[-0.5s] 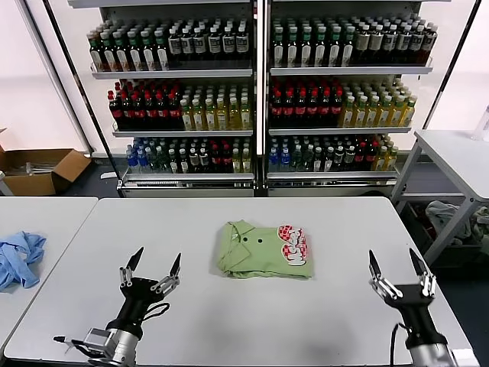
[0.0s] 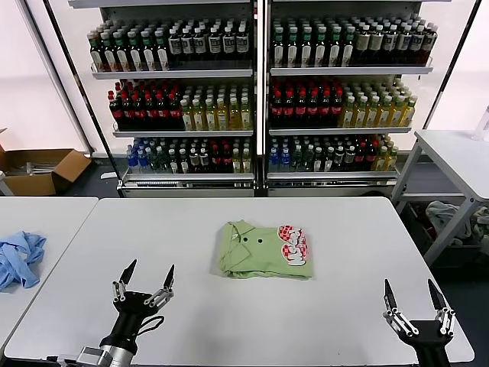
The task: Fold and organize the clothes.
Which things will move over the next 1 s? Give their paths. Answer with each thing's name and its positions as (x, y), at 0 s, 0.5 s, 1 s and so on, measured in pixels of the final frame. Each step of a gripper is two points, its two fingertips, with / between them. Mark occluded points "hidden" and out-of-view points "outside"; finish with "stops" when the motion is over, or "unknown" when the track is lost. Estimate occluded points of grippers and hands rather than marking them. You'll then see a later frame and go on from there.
robot's right gripper: (424, 282)/(382, 281) (421, 298)/(381, 298) (415, 303)/(376, 301)

